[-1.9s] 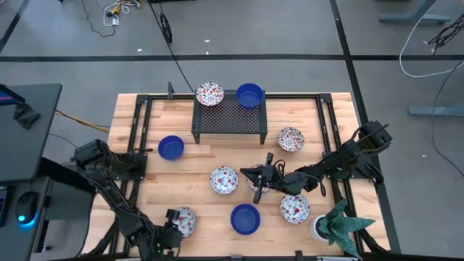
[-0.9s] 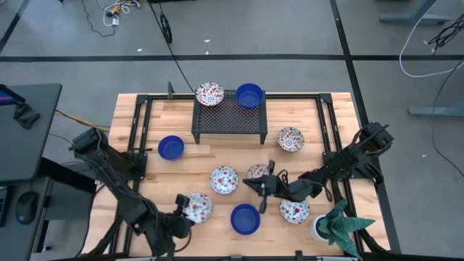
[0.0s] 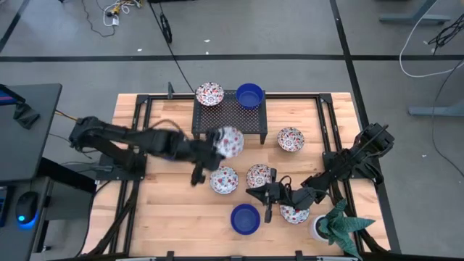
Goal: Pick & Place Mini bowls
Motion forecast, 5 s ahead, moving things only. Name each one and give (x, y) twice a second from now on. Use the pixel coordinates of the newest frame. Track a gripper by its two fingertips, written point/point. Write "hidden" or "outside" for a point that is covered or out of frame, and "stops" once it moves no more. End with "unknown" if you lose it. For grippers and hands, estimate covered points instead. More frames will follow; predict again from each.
white bowl with red and blue flowers: (228, 142) (227, 119) (226, 116) stops
robot's left gripper: (225, 157)/(225, 157) (226, 129)/(226, 129) (226, 130)/(226, 130) (228, 128)/(228, 129) (229, 126)/(229, 128) (229, 123)/(229, 130) (235, 132)/(235, 141) (220, 174)/(218, 180) (199, 181)/(199, 184) (193, 177)/(193, 180) (194, 178)/(193, 180)
robot's right gripper: (246, 191)/(246, 190) (246, 191)/(246, 190) (246, 191)/(246, 190) (246, 191)/(246, 190) (246, 191)/(246, 190) (246, 191)/(246, 190) (246, 191)/(246, 190) (246, 191)/(246, 190) (243, 184)/(243, 183) (232, 182)/(232, 180) (245, 193)/(247, 185)

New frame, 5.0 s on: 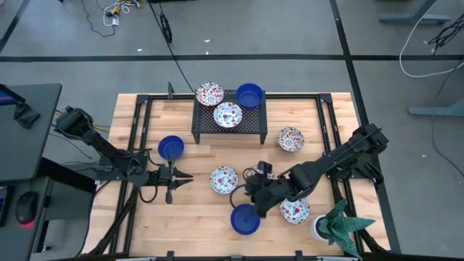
red and black patterned bowl: (260, 178) (260, 178) (260, 178) (260, 178) (260, 178) (258, 178) (247, 179) (235, 178) stops
robot's left gripper: (194, 178)/(193, 180) (194, 178)/(193, 180) (194, 178)/(193, 180) (194, 178)/(193, 180) (194, 178)/(193, 180) (194, 178)/(193, 180) (194, 178)/(193, 180) (207, 178)/(206, 183) (218, 180)/(215, 192) (227, 180)/(224, 191) (228, 184)/(225, 192)
robot's right gripper: (245, 193)/(247, 185) (258, 198)/(258, 192) (258, 195)/(259, 190) (258, 194)/(259, 189) (259, 194)/(259, 189) (258, 191)/(258, 190) (246, 193)/(246, 192) (236, 194)/(235, 194) stops

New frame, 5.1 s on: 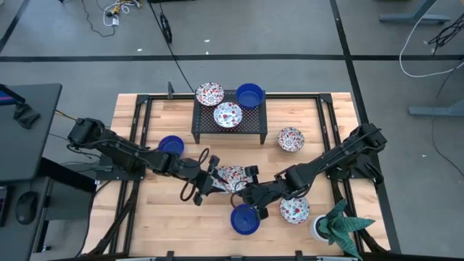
red and black patterned bowl: (235, 180) (232, 180) (230, 180) (226, 181) (222, 182) (218, 154) (214, 119) (210, 84) stops
robot's left gripper: (228, 185)/(225, 192) (226, 188)/(224, 192) (227, 188)/(224, 192) (222, 197)/(221, 197) (219, 198)/(218, 199) (212, 171)/(212, 172) (210, 116)/(209, 117) (213, 96)/(213, 97) stops
robot's right gripper: (239, 193)/(239, 193) (236, 194)/(236, 193) (234, 192)/(234, 191) (226, 193)/(225, 190) (227, 214)/(225, 208) (240, 217)/(239, 214) (244, 203)/(244, 202) stops

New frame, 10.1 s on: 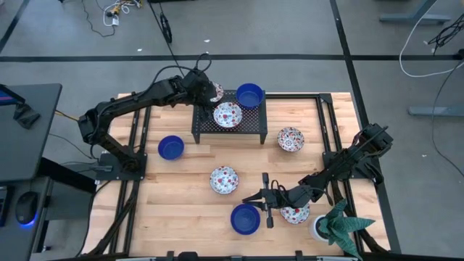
blue bowl: (245, 219) (245, 219) (245, 219) (245, 219) (245, 219) (245, 219) (245, 219) (245, 219) (245, 219) (246, 217) (246, 172)
robot's left gripper: (213, 96)/(214, 103) (212, 99)/(213, 102) (213, 101)/(213, 104) (194, 108)/(194, 108) (196, 160)/(196, 160) (196, 176)/(196, 177) stops
robot's right gripper: (242, 202)/(242, 201) (242, 202)/(242, 201) (242, 202)/(242, 200) (242, 202)/(242, 200) (244, 211)/(244, 210) (249, 223)/(248, 219) (257, 237)/(254, 229) (250, 237)/(247, 228) (249, 238)/(247, 230) (251, 233)/(250, 231) (252, 238)/(252, 238)

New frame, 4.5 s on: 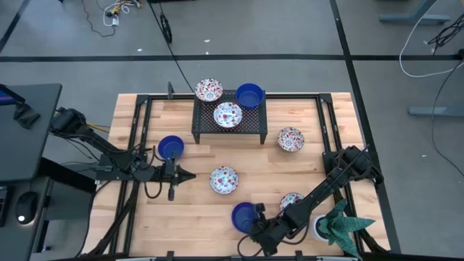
blue bowl: (246, 217) (246, 172) (246, 127) (246, 82) (250, 82) (251, 91) stops
robot's right gripper: (251, 233)/(250, 231) (252, 238)/(252, 238) (234, 155)/(234, 154) (240, 100)/(240, 99) (245, 96)/(245, 96) (246, 104)/(246, 104) (247, 104)/(247, 104) (247, 105)/(248, 102) (247, 102)/(249, 97) (232, 127)/(232, 124) (228, 184)/(227, 183)

